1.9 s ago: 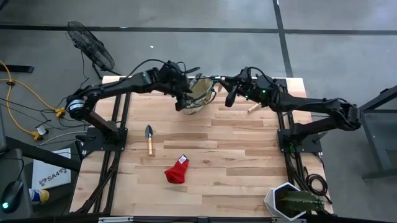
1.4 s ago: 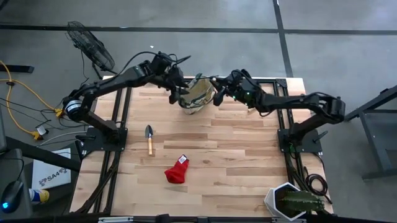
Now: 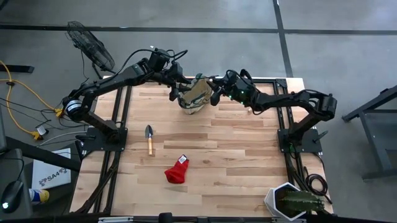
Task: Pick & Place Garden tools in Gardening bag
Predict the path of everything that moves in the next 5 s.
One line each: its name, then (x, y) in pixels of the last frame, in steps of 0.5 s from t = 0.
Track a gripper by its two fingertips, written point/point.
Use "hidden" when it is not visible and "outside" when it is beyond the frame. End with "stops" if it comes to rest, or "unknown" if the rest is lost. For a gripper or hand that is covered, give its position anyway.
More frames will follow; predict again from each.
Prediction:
robot's left gripper: (191, 83)/(191, 89) (192, 83)/(192, 89) (191, 83)/(192, 89) (191, 83)/(192, 89) (191, 82)/(191, 88) (190, 82)/(190, 88) (190, 83)/(190, 88) (188, 82)/(188, 88) (177, 88)/(178, 93) (168, 115)/(167, 120) (161, 128)/(158, 134)
robot's right gripper: (207, 81)/(208, 80) (207, 82)/(208, 81) (207, 83)/(208, 81) (206, 83)/(209, 79) (208, 82)/(211, 79) (210, 91)/(210, 91) (209, 94)/(209, 94) (210, 91)/(210, 91) (218, 87)/(218, 87) (223, 96)/(223, 95) (221, 111)/(222, 105)

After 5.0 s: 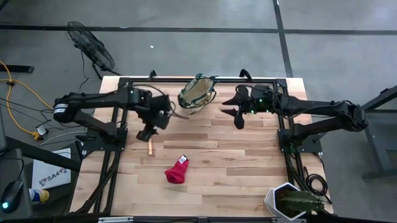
small wooden-handled trowel: (150, 139) (150, 139) (150, 139) (153, 140) (158, 141) (157, 142) (162, 145) (179, 139) (196, 129) (205, 122) (208, 123)
robot's left gripper: (161, 128)/(158, 134) (150, 139)/(145, 143) (151, 139)/(146, 143) (160, 139)/(155, 142) (163, 139)/(158, 143) (162, 141)/(158, 144) (161, 144)/(160, 146) (181, 143)/(179, 145) (204, 122)/(203, 125) (210, 124)/(209, 126) (211, 126)/(210, 128)
robot's right gripper: (221, 111)/(222, 105) (222, 124)/(222, 116) (222, 124)/(223, 116) (222, 124)/(223, 116) (223, 125)/(224, 117) (223, 125)/(224, 117) (223, 124)/(224, 117) (221, 124)/(223, 117) (217, 126)/(217, 117) (210, 125)/(209, 116) (210, 127)/(208, 118)

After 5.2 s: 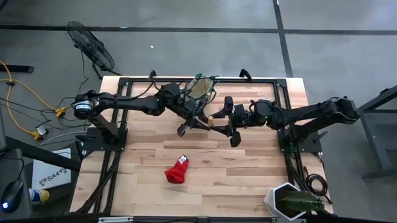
small wooden-handled trowel: (209, 124) (208, 125) (209, 124) (210, 124) (210, 123) (217, 121) (225, 117) (225, 113) (221, 108) (216, 104) (214, 102)
robot's left gripper: (213, 126)/(211, 128) (212, 127)/(210, 130) (213, 126)/(211, 129) (214, 123)/(211, 128) (215, 122)/(211, 129) (215, 120)/(211, 126) (213, 106)/(211, 112) (211, 94)/(212, 100) (211, 89)/(212, 95) stops
robot's right gripper: (210, 127)/(208, 118) (208, 129)/(206, 121) (208, 127)/(207, 123) (207, 127)/(207, 124) (207, 124)/(207, 121) (214, 120)/(214, 117) (223, 115)/(223, 113) (220, 115)/(220, 113) (218, 105)/(219, 102) (212, 102)/(213, 100) (211, 100)/(212, 98)

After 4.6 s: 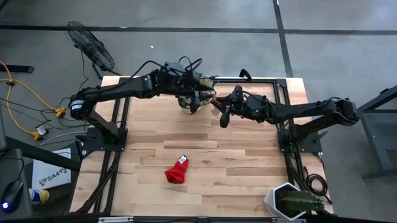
small wooden-handled trowel: (215, 103) (214, 102) (213, 102) (213, 102) (213, 101) (211, 100) (210, 99) (209, 98) (206, 96) stops
robot's right gripper: (211, 101)/(212, 99) (211, 100)/(212, 98) (211, 100)/(212, 98) (211, 100)/(212, 98) (210, 102)/(212, 100) (209, 107)/(211, 104) (209, 109)/(211, 104) (210, 114)/(213, 106) (221, 114)/(224, 106) stops

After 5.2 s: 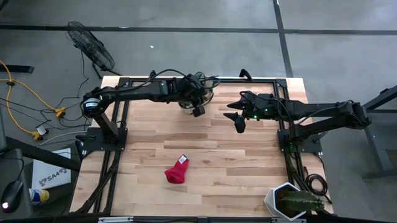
robot's left gripper: (205, 94)/(206, 96) (205, 95)/(206, 97) (202, 95)/(203, 98) (200, 96)/(201, 98) (198, 96)/(200, 100) (197, 95)/(199, 101) (203, 92)/(204, 93) (205, 95)/(205, 95) (199, 95)/(199, 95) (196, 94)/(196, 94) (188, 101)/(188, 101)

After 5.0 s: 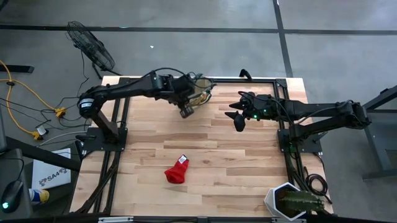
red glove: (177, 170) (177, 170) (177, 170) (177, 170) (177, 170) (177, 170) (177, 173) (177, 175) (180, 170) (189, 148) (192, 105)
robot's left gripper: (188, 101)/(188, 101) (178, 114)/(178, 114) (174, 125)/(174, 125) (168, 139)/(170, 141) (170, 153)/(178, 159) (174, 161)/(183, 167) (176, 167)/(185, 173) (180, 173)/(182, 175) (184, 171)/(185, 171) (195, 148)/(195, 149) (195, 102)/(196, 103)
robot's right gripper: (225, 113)/(229, 107) (225, 113)/(229, 107) (225, 113)/(229, 107) (228, 118)/(232, 113) (228, 124)/(232, 118) (229, 129)/(231, 123) (230, 132)/(232, 125) stops

